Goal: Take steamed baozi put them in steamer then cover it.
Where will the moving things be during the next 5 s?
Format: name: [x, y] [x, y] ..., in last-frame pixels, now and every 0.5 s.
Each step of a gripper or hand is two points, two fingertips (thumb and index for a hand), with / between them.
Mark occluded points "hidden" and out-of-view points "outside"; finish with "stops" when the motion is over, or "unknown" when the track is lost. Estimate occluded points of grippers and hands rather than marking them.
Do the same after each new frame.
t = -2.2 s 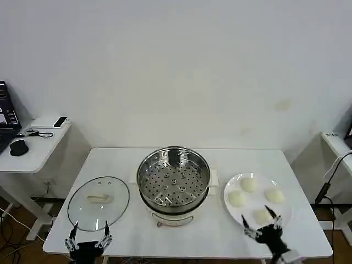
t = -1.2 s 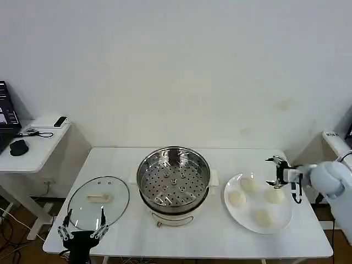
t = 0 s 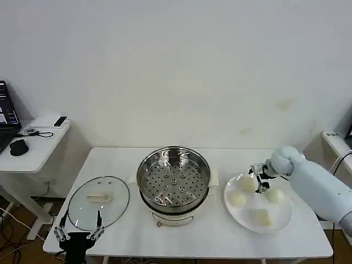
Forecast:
white baozi: [249, 184] [248, 184] [250, 182] [242, 157] [214, 143] [180, 145] [171, 162] stops
human hand: outside outside [1, 157]/[8, 151] [5, 151]/[12, 143] [7, 148]/[13, 140] stops
robot's left gripper: [73, 207]/[100, 208] [73, 207]/[100, 208] [74, 206]/[100, 207] [72, 203]/[99, 204] [67, 203]/[94, 203] [64, 204]/[91, 204] [62, 205]/[90, 205] [62, 206]/[90, 205] [64, 205]/[92, 205] [66, 198]/[93, 199] [72, 196]/[99, 198]
robot's right gripper: [252, 193]/[247, 178] [250, 193]/[246, 179] [252, 188]/[248, 175] [241, 157]/[237, 143] [199, 141]/[192, 126] [180, 163]/[169, 152] [176, 170]/[163, 161] [177, 170]/[161, 161] [180, 161]/[165, 150] [218, 158]/[206, 142] [246, 188]/[238, 170]

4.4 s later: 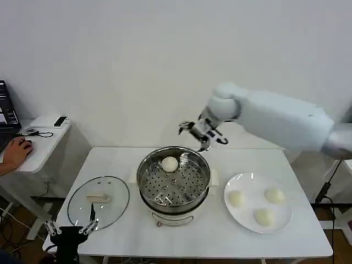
white baozi: [237, 199] [237, 199] [237, 199] [237, 199] [236, 199] [236, 196] [246, 177] [225, 146] [178, 153] [156, 174] [155, 178]
robot's left gripper: [65, 200]/[93, 201] [71, 195]/[98, 197] [72, 198]/[99, 199] [72, 197]/[99, 199] [72, 198]/[99, 199] [72, 198]/[99, 200] [76, 196]/[103, 198] [74, 195]/[101, 197] [70, 195]/[98, 197] stops
robot's right gripper: [207, 155]/[195, 140] [244, 183]/[236, 165] [248, 204]/[241, 187] [241, 207]/[234, 190] [235, 207]/[230, 192] [239, 204]/[234, 191] [243, 179]/[239, 165] [211, 155]/[208, 140] [167, 171]/[164, 156] [153, 185]/[151, 170] [152, 191]/[150, 173]

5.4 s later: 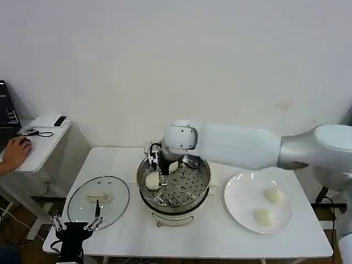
white baozi: [263, 217] [263, 217] [263, 217] [263, 217] [263, 217] [263, 217] [264, 215] [263, 200] [247, 164] [210, 157] [179, 167]
human hand: [8, 146]/[15, 139] [7, 147]/[14, 139] [7, 148]/[13, 140] [7, 148]/[13, 140] [7, 147]/[14, 140] [7, 147]/[14, 140] [8, 147]/[15, 139] [8, 146]/[16, 138] [3, 158]/[13, 152] outside outside
robot's left gripper: [71, 196]/[99, 197] [77, 195]/[104, 197] [80, 198]/[106, 200] [79, 202]/[105, 204] [79, 202]/[105, 204] [79, 202]/[105, 204] [79, 201]/[105, 203] [79, 200]/[105, 202] [78, 199]/[104, 201] [73, 200]/[100, 202] [69, 202]/[96, 203]
robot's right gripper: [161, 181]/[158, 162] [210, 172]/[204, 153] [253, 195]/[245, 176] [268, 221]/[259, 202] [268, 227]/[260, 208] [266, 227]/[259, 209] [265, 225]/[260, 211] [262, 209]/[257, 195] [245, 169]/[242, 155] [203, 158]/[196, 144] [179, 182]/[168, 170]

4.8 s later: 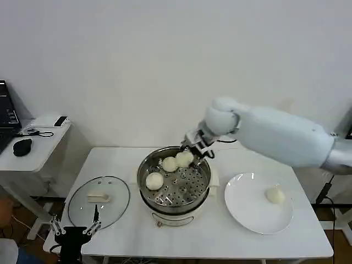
white baozi: [184, 158] [171, 179] [174, 186] [177, 193] stops
robot's left gripper: [70, 201]/[97, 202] [69, 202]/[96, 203] [69, 202]/[96, 203] [69, 202]/[97, 202] [70, 201]/[97, 202] [71, 198]/[98, 199] [75, 196]/[102, 198] stops
robot's right gripper: [185, 173]/[175, 160] [176, 190]/[164, 180] [180, 199]/[167, 191] [184, 203]/[170, 195] [185, 199]/[167, 188] [191, 174]/[177, 160] [236, 165]/[227, 148] [271, 187]/[265, 170] [282, 203]/[277, 185] [277, 203]/[273, 187] [275, 205]/[271, 190]

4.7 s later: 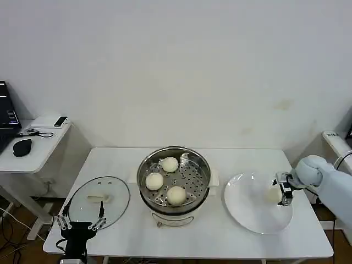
white baozi: [274, 195] [272, 187] [270, 180] [253, 162] [203, 153] [187, 164] [188, 170] [190, 173] stops
robot's right gripper: [275, 205]/[271, 189] [274, 205]/[271, 192] [275, 200]/[272, 187] [250, 169]/[247, 156] [199, 160]/[196, 146] [185, 176]/[183, 162] [186, 182]/[185, 168] [189, 185]/[187, 167] [180, 177]/[181, 158] [170, 154]/[178, 135] [201, 149]/[220, 137]

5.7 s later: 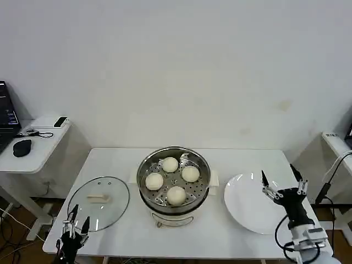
glass lid with cream handle: [98, 203] [98, 203] [99, 203] [99, 203] [99, 202] [100, 201] [97, 200] [94, 200] [97, 191] [100, 182] [102, 177]
robot's left gripper: [83, 207]/[93, 217] [91, 200]/[97, 211] [94, 191]/[98, 201] [94, 186]/[98, 196] [95, 184]/[98, 195] [98, 187]/[98, 187] [100, 188]/[100, 188] [96, 187]/[96, 187] [85, 181]/[85, 181] [86, 168]/[86, 168] [112, 157]/[112, 157]
robot's right gripper: [265, 168]/[289, 163] [271, 178]/[295, 175] [272, 185]/[297, 182] [273, 188]/[297, 184] [272, 189]/[296, 185] [272, 190]/[296, 186] [269, 191]/[294, 187] [267, 191]/[291, 187] [264, 192]/[288, 187] [260, 193]/[283, 188] [255, 194]/[278, 188]

